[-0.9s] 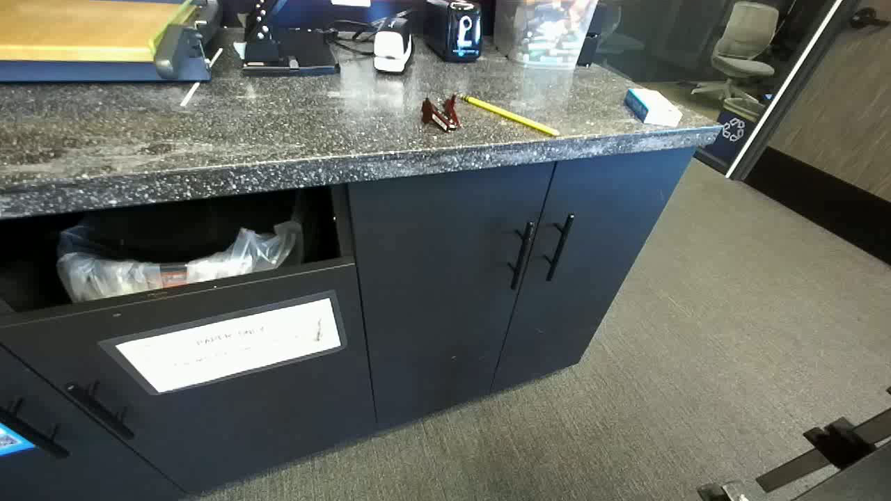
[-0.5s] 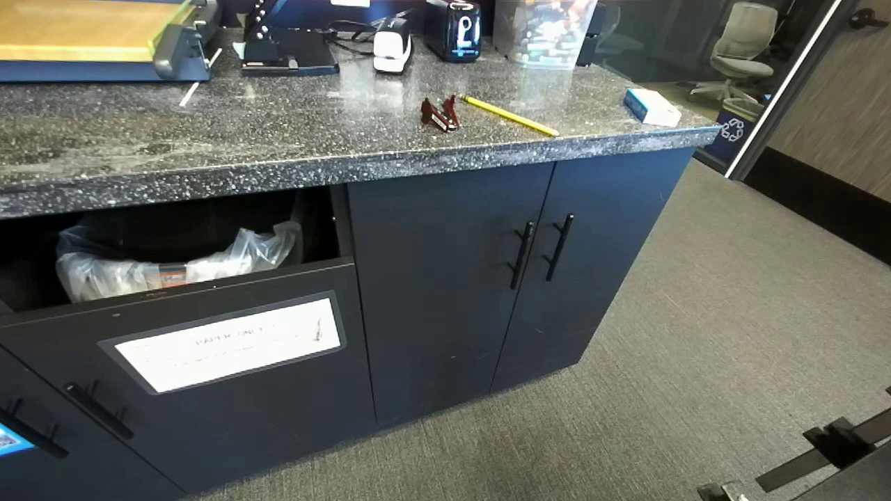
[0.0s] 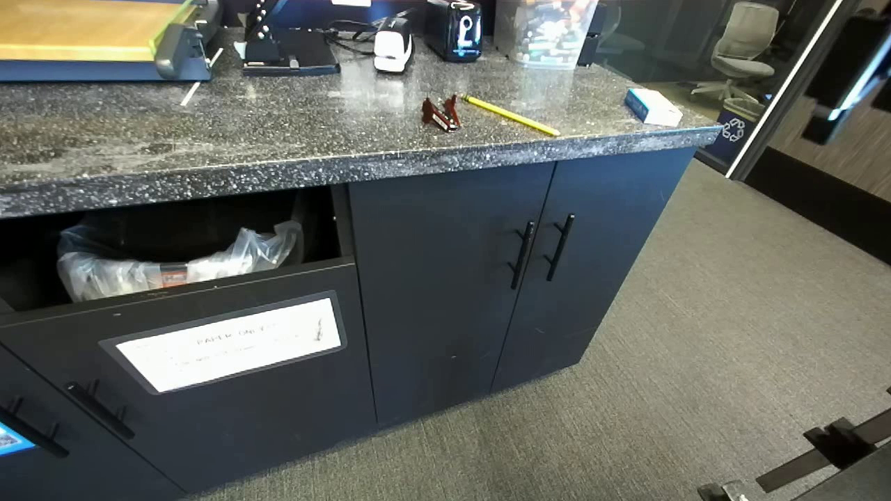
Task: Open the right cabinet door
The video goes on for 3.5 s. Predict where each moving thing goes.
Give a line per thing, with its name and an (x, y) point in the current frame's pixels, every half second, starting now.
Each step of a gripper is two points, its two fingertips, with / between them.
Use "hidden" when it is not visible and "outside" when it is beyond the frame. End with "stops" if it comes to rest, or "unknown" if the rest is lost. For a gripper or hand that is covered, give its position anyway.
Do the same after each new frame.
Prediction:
dark cabinet door with handle: (582, 259) (582, 259) (582, 259) (582, 259) (582, 259) (583, 261) (592, 271) (628, 292)
black robot gripper: (814, 141)/(881, 110) (669, 236)/(724, 215) (584, 274)/(635, 257) (553, 263)/(599, 250) (542, 252)/(582, 244) (543, 255)/(567, 253) (577, 270)/(587, 283) (659, 299)/(669, 331)

